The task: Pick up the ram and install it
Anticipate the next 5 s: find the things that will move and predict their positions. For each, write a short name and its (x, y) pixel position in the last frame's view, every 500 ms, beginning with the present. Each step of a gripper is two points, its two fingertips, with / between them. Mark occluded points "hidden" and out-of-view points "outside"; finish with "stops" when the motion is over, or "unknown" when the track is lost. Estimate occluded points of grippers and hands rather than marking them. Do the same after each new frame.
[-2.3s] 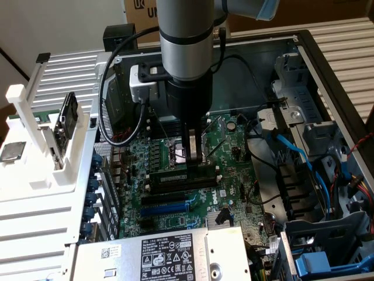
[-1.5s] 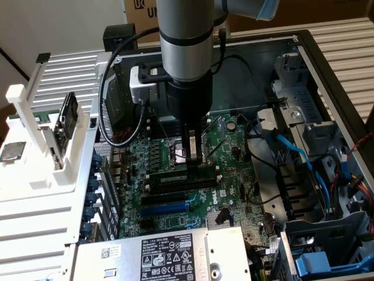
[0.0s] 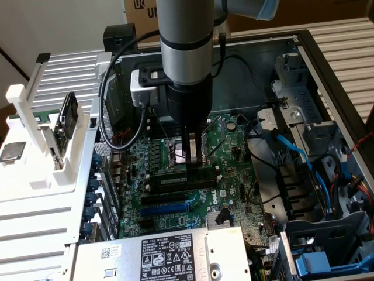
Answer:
black robot gripper: (192, 180)/(192, 176) (192, 180)/(192, 177) (192, 180)/(192, 177) (192, 181)/(192, 177) (192, 181)/(192, 177) (192, 182)/(192, 175) (190, 177)/(190, 170) (188, 172)/(188, 165) (188, 170)/(187, 164) stops

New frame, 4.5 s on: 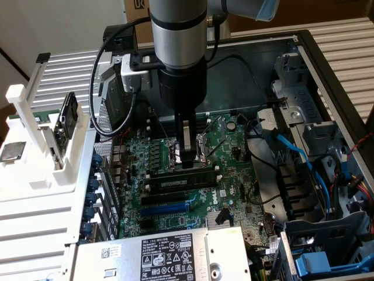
black robot gripper: (188, 168)/(187, 163) (188, 168)/(187, 164) (188, 168)/(187, 164) (188, 167)/(187, 164) (187, 168)/(186, 165) (186, 169)/(185, 166) (185, 170)/(184, 167) (184, 171)/(183, 169) stops

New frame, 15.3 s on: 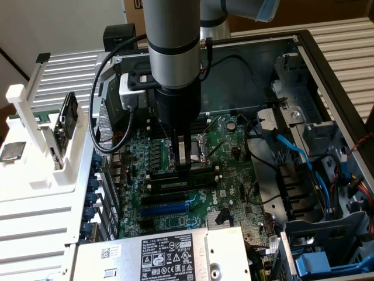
black robot gripper: (183, 177)/(183, 174) (183, 177)/(182, 174) (182, 175)/(181, 173) (181, 172)/(181, 169) (181, 168)/(180, 166) (180, 164)/(179, 162) stops

